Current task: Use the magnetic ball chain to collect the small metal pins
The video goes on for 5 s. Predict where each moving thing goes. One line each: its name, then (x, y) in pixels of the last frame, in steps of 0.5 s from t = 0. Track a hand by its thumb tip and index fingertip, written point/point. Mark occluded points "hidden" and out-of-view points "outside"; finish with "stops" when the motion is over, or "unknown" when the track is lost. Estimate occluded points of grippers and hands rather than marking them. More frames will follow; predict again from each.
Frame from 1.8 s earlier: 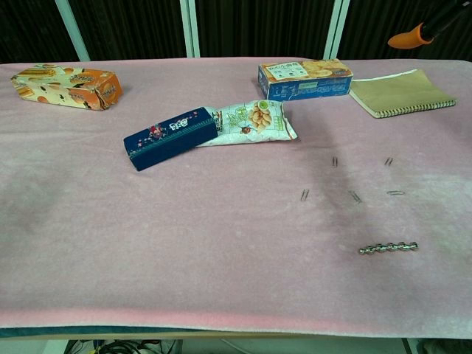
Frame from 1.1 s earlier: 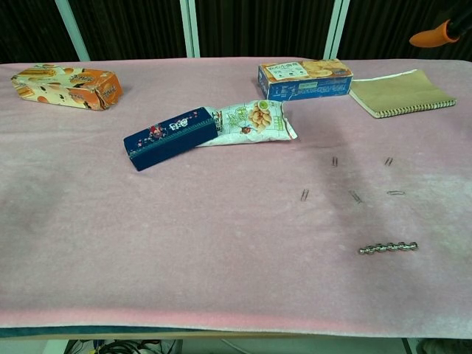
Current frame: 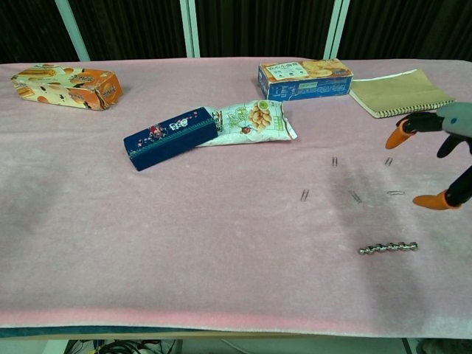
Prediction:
robot hand with orange fingertips: (414, 201)/(387, 148) (392, 248)/(374, 208) (376, 263)/(365, 233) (365, 263)/(359, 240) (363, 261)/(360, 243) (363, 260)/(362, 245) (362, 258)/(360, 246) (361, 255)/(362, 246) (362, 255)/(363, 247) (362, 256)/(363, 249) (360, 249)/(361, 241)

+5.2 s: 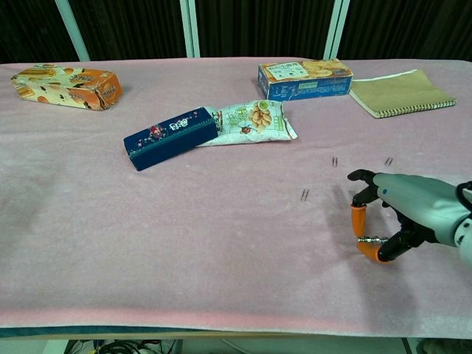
silver magnetic ball chain: (384, 240) (374, 227) (343, 216) (314, 194) (307, 175) (311, 173) (307, 174) (327, 167) (347, 169) (353, 176) (349, 174)
metal paper clip: (305, 195) (305, 195) (305, 195) (305, 195) (305, 195) (304, 195) (303, 196) (322, 190) (343, 192) (347, 198) (342, 196)
robot hand with orange fingertips: (358, 244)/(360, 236) (354, 226)/(355, 218) (335, 208)/(337, 200) (313, 181)/(316, 174) (306, 160)/(309, 154) (308, 156)/(312, 151) (307, 158)/(310, 153) (328, 152)/(331, 146) (348, 153)/(351, 147) (356, 160)/(359, 154) (353, 158)/(356, 152)

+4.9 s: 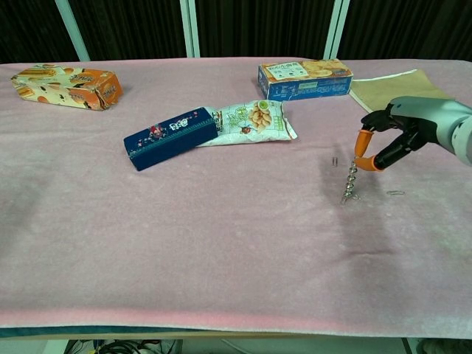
silver magnetic ball chain: (352, 178) (338, 159) (328, 138) (327, 132) (334, 141) (338, 145) (369, 128) (389, 136) (391, 142) stops
metal paper clip: (344, 199) (332, 181) (322, 159) (321, 152) (329, 160) (331, 164) (361, 146) (381, 156) (383, 161) stops
metal paper clip: (354, 196) (342, 178) (332, 157) (330, 150) (338, 158) (341, 162) (371, 146) (390, 156) (392, 160) stops
metal paper clip: (335, 161) (335, 161) (335, 161) (335, 161) (335, 162) (337, 162) (367, 147) (386, 156) (388, 161) stops
robot hand with orange fingertips: (355, 161)/(358, 156) (341, 142)/(344, 137) (329, 120)/(333, 116) (328, 113)/(332, 110) (335, 123)/(339, 118) (341, 128)/(344, 124) (373, 110)/(377, 105) (394, 119)/(398, 114) (396, 125)/(400, 120) stops

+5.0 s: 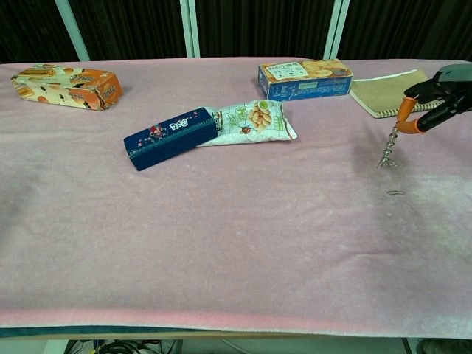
silver magnetic ball chain: (390, 144) (402, 170) (407, 176) (407, 176) (409, 174) (409, 176) (404, 172) (403, 163) (398, 157) (383, 161) (374, 168)
metal paper clip: (381, 164) (391, 191) (396, 198) (396, 198) (398, 195) (398, 196) (392, 193) (391, 185) (389, 179) (376, 183) (368, 189)
metal paper clip: (391, 164) (402, 190) (407, 197) (406, 197) (409, 194) (408, 195) (402, 192) (401, 184) (399, 176) (386, 180) (379, 186)
metal paper clip: (386, 163) (398, 190) (403, 197) (403, 197) (405, 194) (404, 195) (398, 192) (397, 184) (395, 177) (382, 182) (375, 187)
metal paper clip: (385, 161) (394, 188) (399, 195) (399, 195) (401, 192) (400, 192) (394, 189) (393, 181) (391, 174) (378, 178) (370, 184)
metal paper clip: (396, 192) (396, 192) (396, 193) (396, 193) (397, 192) (397, 193) (390, 190) (388, 183) (387, 175) (376, 176) (368, 182)
robot hand with orange fingertips: (397, 126)/(400, 121) (410, 152)/(414, 147) (414, 159)/(417, 153) (413, 159)/(416, 154) (417, 156)/(420, 152) (418, 159)/(422, 153) (413, 154)/(416, 149) (410, 147)/(413, 141) (404, 142)/(407, 136) (387, 147)/(389, 141) (377, 154)/(379, 149)

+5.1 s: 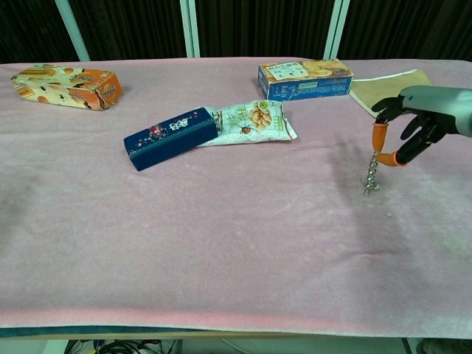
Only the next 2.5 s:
silver magnetic ball chain: (372, 170) (369, 176) (350, 187) stops
robot hand with orange fingertips: (375, 157)/(377, 151) (370, 165)/(371, 158) (356, 178)/(341, 155) (371, 162)/(351, 104) (429, 120)/(406, 50) outside

